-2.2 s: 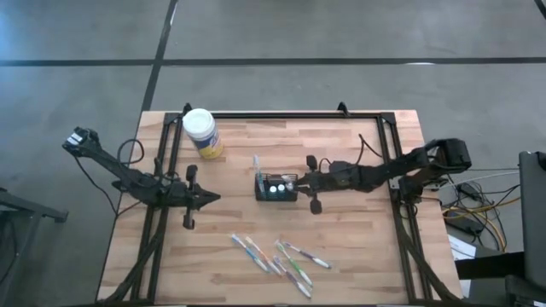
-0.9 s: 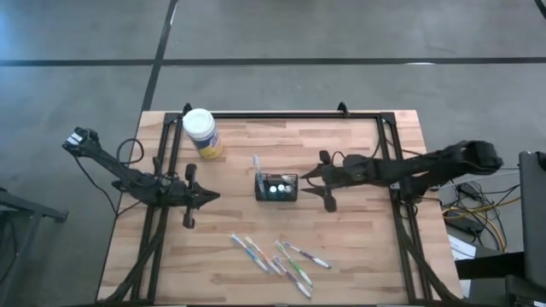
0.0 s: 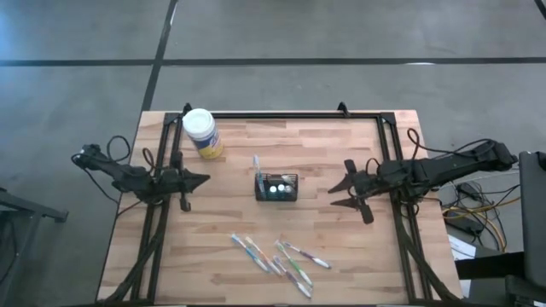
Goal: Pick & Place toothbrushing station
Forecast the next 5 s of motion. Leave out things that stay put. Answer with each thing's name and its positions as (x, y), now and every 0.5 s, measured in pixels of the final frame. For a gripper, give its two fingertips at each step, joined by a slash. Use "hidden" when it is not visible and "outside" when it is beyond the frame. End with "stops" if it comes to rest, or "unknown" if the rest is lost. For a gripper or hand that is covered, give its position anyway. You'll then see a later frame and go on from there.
purple and white toothbrush: (306, 254) (306, 254) (306, 254) (306, 254) (306, 254) (306, 254) (306, 254) (306, 253) (311, 248) (305, 211) (295, 194)
robot's right gripper: (331, 204)/(328, 194) (338, 203)/(334, 193) (329, 233)/(327, 224) (317, 256)/(317, 246) (308, 265)/(309, 255) (311, 263)/(314, 248) (313, 265)/(315, 252) (315, 261)/(318, 250) (318, 250)/(318, 249) (310, 213)/(310, 212) (297, 195)/(296, 194)

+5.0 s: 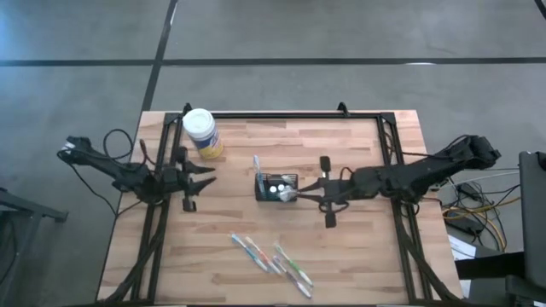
purple and white toothbrush: (295, 194) (275, 197) (263, 198) (258, 196) (255, 191) (254, 189) (253, 189) (252, 189) (223, 178) (208, 175) (209, 178)
robot's left gripper: (219, 173)/(220, 181) (235, 177)/(237, 190) (249, 182)/(250, 196) (250, 187)/(249, 201) (243, 184)/(243, 198) (248, 179)/(247, 193) (250, 179)/(250, 190) (250, 184)/(250, 186) (225, 172)/(225, 174) (210, 170)/(210, 172) (215, 175)/(215, 177)
robot's right gripper: (297, 195)/(296, 194) (273, 197)/(273, 196) (257, 198)/(257, 197) (254, 195)/(254, 194) (254, 191)/(254, 189) (253, 190)/(252, 189) (252, 190)/(251, 189) (252, 191)/(252, 189) (270, 190)/(267, 177) (308, 176)/(307, 170) (322, 183)/(322, 183)

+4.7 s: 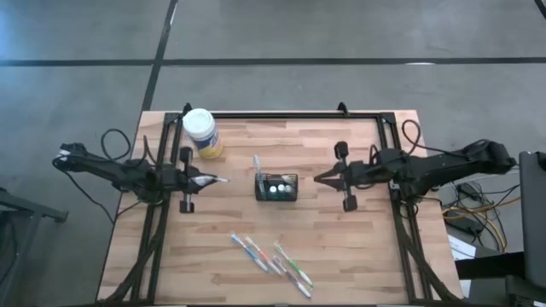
purple and white toothbrush: (210, 179) (208, 177) (208, 177) (220, 184) (241, 185) (259, 185) (264, 184) stops
robot's left gripper: (213, 176)/(213, 177) (216, 174)/(217, 175) (217, 175)/(217, 176) (227, 183)/(227, 184) (246, 182)/(246, 184) (263, 182)/(263, 183) (267, 181)/(267, 183) stops
robot's right gripper: (315, 180)/(315, 179) (326, 182)/(326, 182) (327, 182)/(327, 182) (327, 183)/(327, 183) (326, 181)/(326, 181) (325, 182)/(325, 182) stops

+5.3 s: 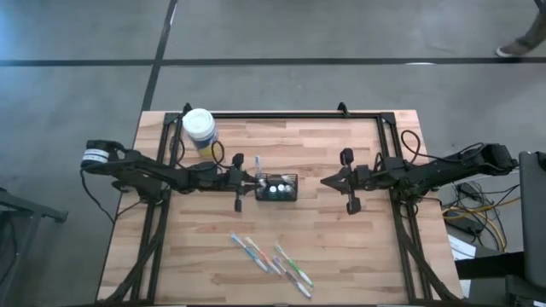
robot's left gripper: (267, 182)/(267, 183) (265, 182)/(265, 184) (267, 185)/(267, 187) (268, 185)/(268, 186) (267, 181)/(267, 183) (267, 179)/(268, 188) (260, 173)/(260, 187) (230, 165)/(230, 174) (227, 175)/(227, 175) (225, 170)/(225, 170) (213, 155)/(213, 155)

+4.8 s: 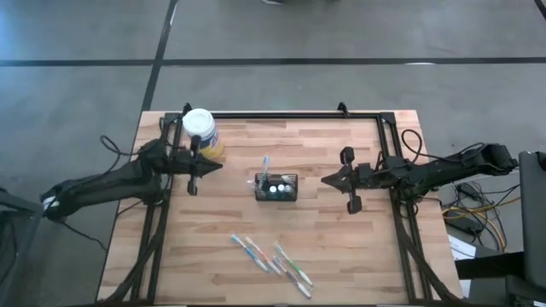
robot's left gripper: (221, 165)/(220, 165) (210, 148)/(210, 148) (213, 154)/(213, 154) (218, 162)/(218, 163) stops
robot's right gripper: (322, 180)/(322, 180) (318, 177)/(318, 177) (316, 179)/(316, 179) (315, 181)/(315, 181) (302, 189)/(302, 189) (297, 200)/(297, 200) (301, 223)/(301, 218) (304, 250)/(305, 243) (290, 267)/(291, 257) (292, 271)/(295, 262) (295, 269)/(298, 260)

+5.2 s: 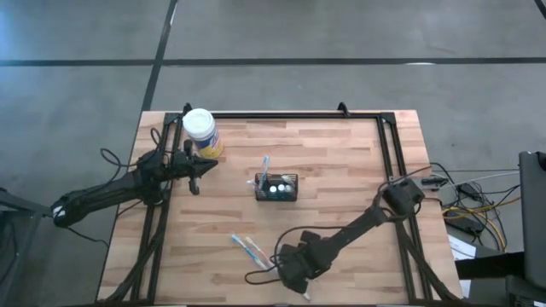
green and white toothbrush: hidden hidden hidden (286, 249) (288, 232) (307, 202) (322, 189) (322, 168) (305, 158) (293, 166) (289, 170)
robot's right gripper: (296, 267)/(299, 258) (297, 263)/(300, 254) (299, 259)/(299, 258) (287, 250)/(287, 250) (287, 233)/(287, 232) (308, 203)/(308, 202) (323, 195)/(323, 194) (322, 168)/(322, 167) (301, 159)/(301, 159) (291, 167)/(291, 167) (289, 174)/(289, 173)

